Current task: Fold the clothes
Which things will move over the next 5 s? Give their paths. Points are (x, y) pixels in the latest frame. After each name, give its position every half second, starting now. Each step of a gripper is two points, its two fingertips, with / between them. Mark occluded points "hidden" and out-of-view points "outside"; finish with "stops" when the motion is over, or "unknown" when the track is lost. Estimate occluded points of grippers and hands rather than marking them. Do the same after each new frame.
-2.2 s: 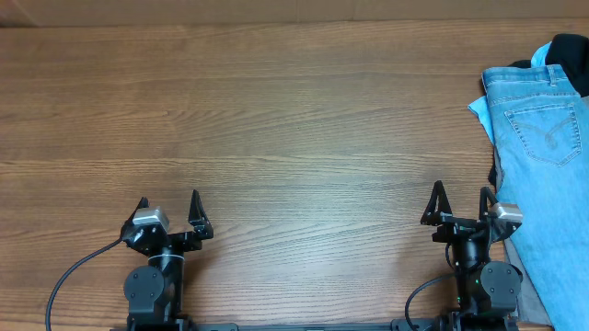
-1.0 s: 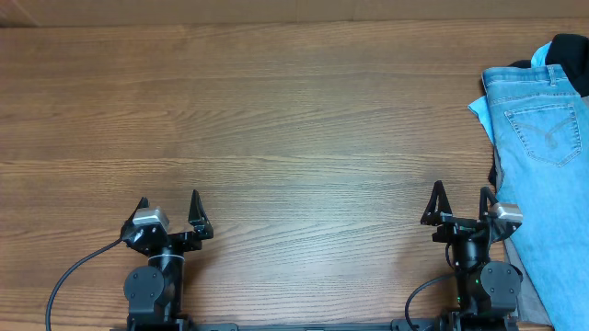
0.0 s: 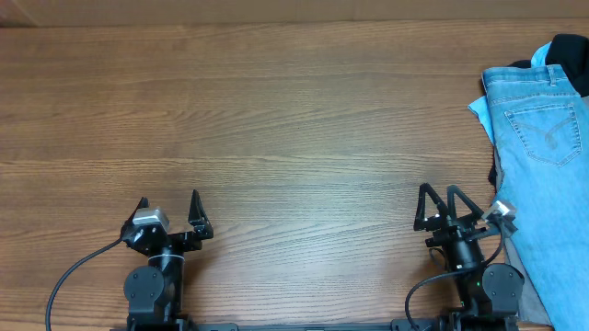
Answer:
robot's right gripper: (424, 185)/(450, 187) (436, 173)/(460, 167) (446, 61)/(492, 77) (461, 52)/(509, 60) (470, 85)/(512, 83) (481, 89)/(523, 87) (476, 93)/(516, 91) (487, 96)/(525, 95) (493, 96)/(519, 97) (501, 95)/(517, 96) (511, 93)/(516, 94)

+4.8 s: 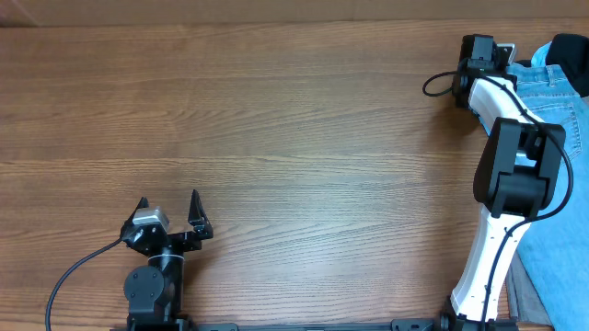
blue jeans: (549, 186) (556, 182) (529, 181) (501, 180) (474, 179) (387, 190) (299, 200) (295, 199) (291, 197) stops
robot's left gripper: (147, 199)/(194, 191) (147, 199)/(194, 191) (147, 199)/(194, 191) (147, 199)/(194, 191) (147, 199)/(194, 191) (147, 199)/(194, 191) (147, 199)/(194, 191) (147, 199)/(194, 191) (147, 199)/(194, 191) (147, 199)/(194, 191) (152, 188)/(202, 187)
robot's right gripper: (508, 95)/(514, 96) (528, 80)/(533, 81) (587, 55)/outside outside outside (200, 68)/(206, 69) (155, 86)/(200, 84) (295, 39)/(348, 47) (352, 83)/(407, 91) (338, 81)/(391, 90) (338, 81)/(390, 90)

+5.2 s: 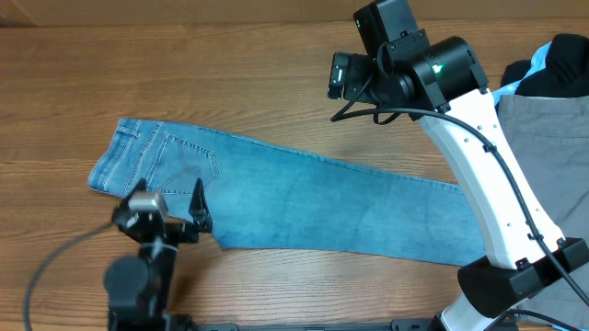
blue jeans: (288, 196) (288, 196) (288, 196) (288, 196) (285, 194) (272, 189) (249, 184) (225, 179) (212, 176) stops
robot's left gripper: (146, 180)/(198, 179) (147, 114)/(195, 111) (99, 164)/(137, 138) (113, 202)/(141, 169) (123, 179)/(127, 173) (80, 185)/(81, 183) (47, 204)/(50, 189) (42, 205)/(60, 165) (12, 186)/(32, 141) (65, 134)/(95, 97) (142, 121)/(185, 102)
robot's right gripper: (338, 81)/(390, 90) (338, 82)/(390, 90) (338, 82)/(390, 90) (338, 82)/(389, 90) (337, 82)/(389, 90) (337, 82)/(389, 90) (338, 82)/(390, 90) (338, 82)/(389, 90) (337, 82)/(389, 90) (361, 73)/(415, 80) (501, 77)/(546, 101)

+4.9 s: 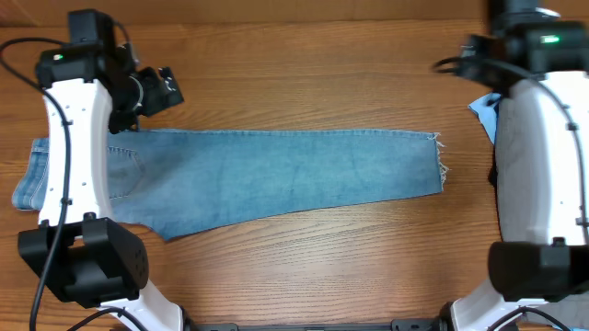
robot's left gripper: (138, 120)/(180, 98) (163, 143)/(204, 125) (180, 147)/(220, 130) stops
robot's right gripper: (476, 69)/(526, 90) (454, 118)/(494, 135) (412, 149)/(448, 160) (413, 157)/(449, 169) (415, 164)/(442, 173) (420, 174)/(420, 174) (444, 185)/(444, 185) (436, 167)/(436, 167) (380, 158)/(381, 158) (342, 169)/(342, 169) (336, 167)/(339, 168)

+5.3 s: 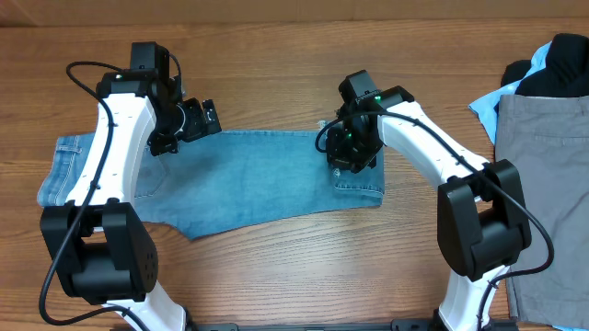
robot's right gripper: (330, 166)/(332, 167) (319, 171)/(330, 173) (378, 155)/(379, 156) (362, 181)/(364, 182) (376, 172)/(379, 173) (369, 139)/(385, 145) (354, 150)/(356, 151) (371, 150)/(372, 150) (376, 147)/(411, 162) (364, 174)/(385, 182) (378, 179)/(379, 179)

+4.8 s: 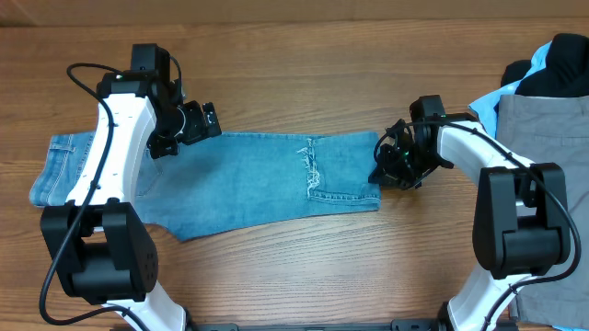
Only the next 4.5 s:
blue jeans: (198, 179) (224, 176) (239, 173) (230, 174) (223, 173) (219, 173) stops
robot's right gripper: (371, 181)/(371, 181) (403, 167)/(403, 167) (405, 168)/(406, 168) (360, 163)/(361, 163) (327, 168)/(327, 168) (301, 176)/(301, 176) (291, 172)/(293, 172) (280, 173)/(297, 178) (288, 136)/(288, 136) (285, 149)/(285, 150)

